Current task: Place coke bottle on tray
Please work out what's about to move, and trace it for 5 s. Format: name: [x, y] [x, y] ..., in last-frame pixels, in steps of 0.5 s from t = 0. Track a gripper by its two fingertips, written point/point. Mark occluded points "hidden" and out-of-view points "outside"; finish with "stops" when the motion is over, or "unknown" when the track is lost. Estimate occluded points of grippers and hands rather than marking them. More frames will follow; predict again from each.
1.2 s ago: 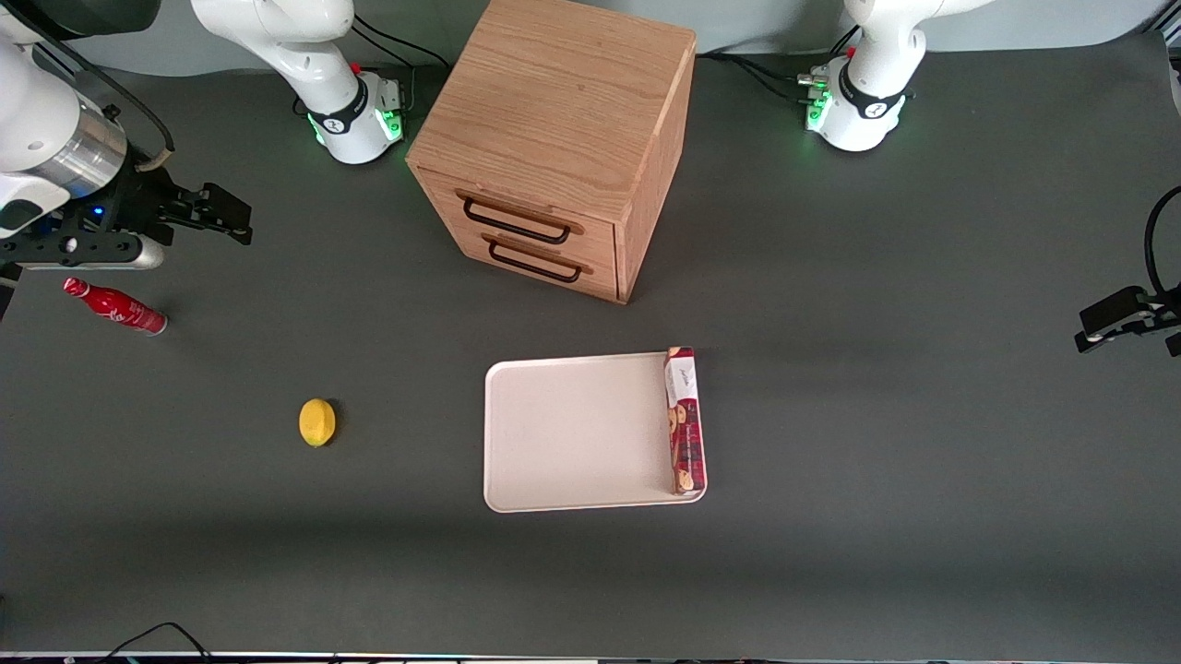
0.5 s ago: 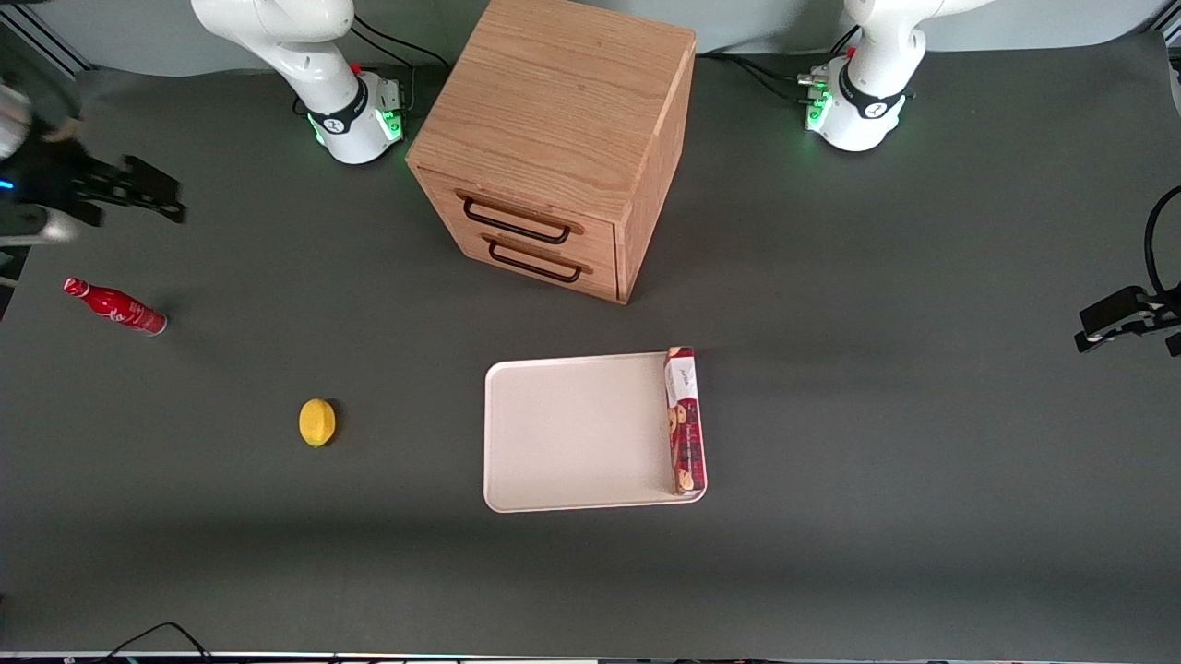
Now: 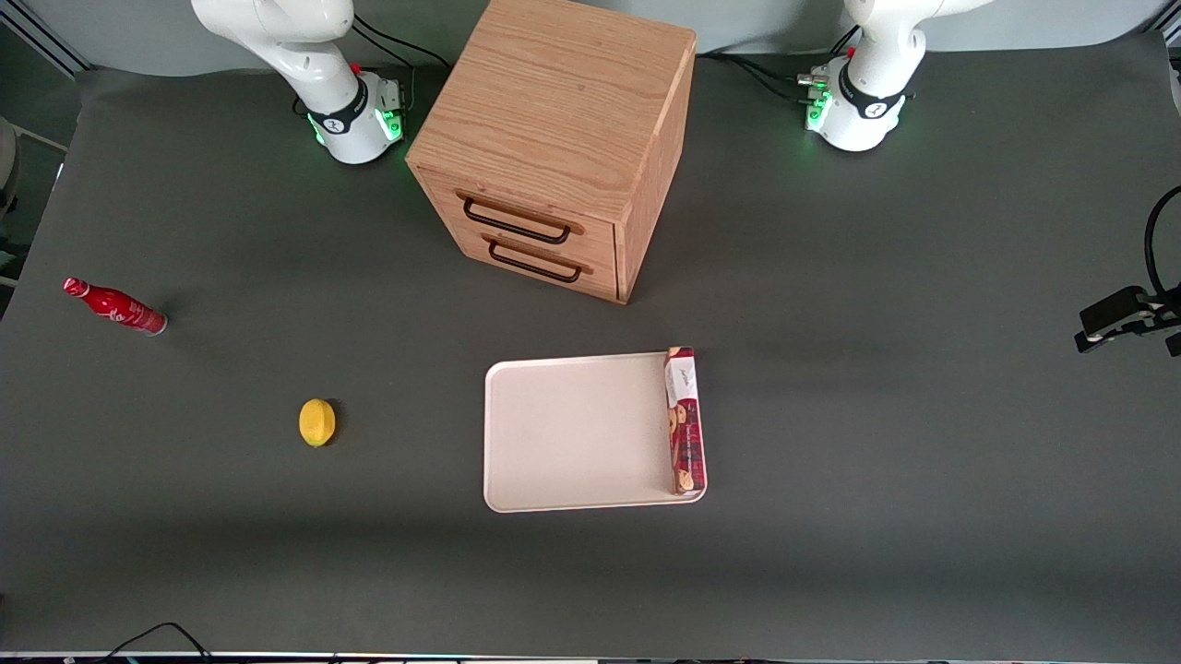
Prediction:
red coke bottle: [118, 308] [118, 308] [118, 308] [117, 309] [102, 313] [93, 309] [157, 277] [292, 320] [432, 369] [502, 396] [504, 400]
gripper: outside/[7, 200] [5, 274]/[64, 252] [61, 294]/[106, 273] [78, 295]/[101, 284] [67, 301]/[84, 292] outside/[17, 291] [77, 252]/[102, 239] [355, 305]/[378, 301] [474, 357]/[494, 357] [486, 387]/[505, 389] [454, 371]/[511, 379]

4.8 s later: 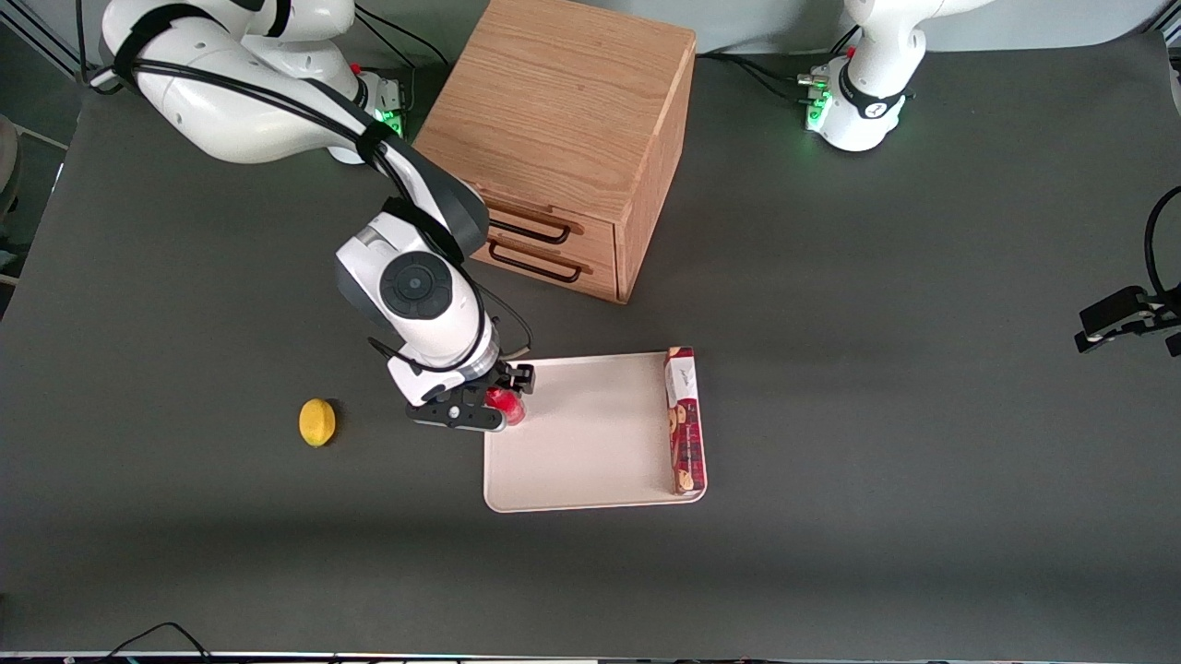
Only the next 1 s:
gripper: [477, 388]/[517, 392] [383, 290]/[454, 300] [125, 190]/[209, 191]

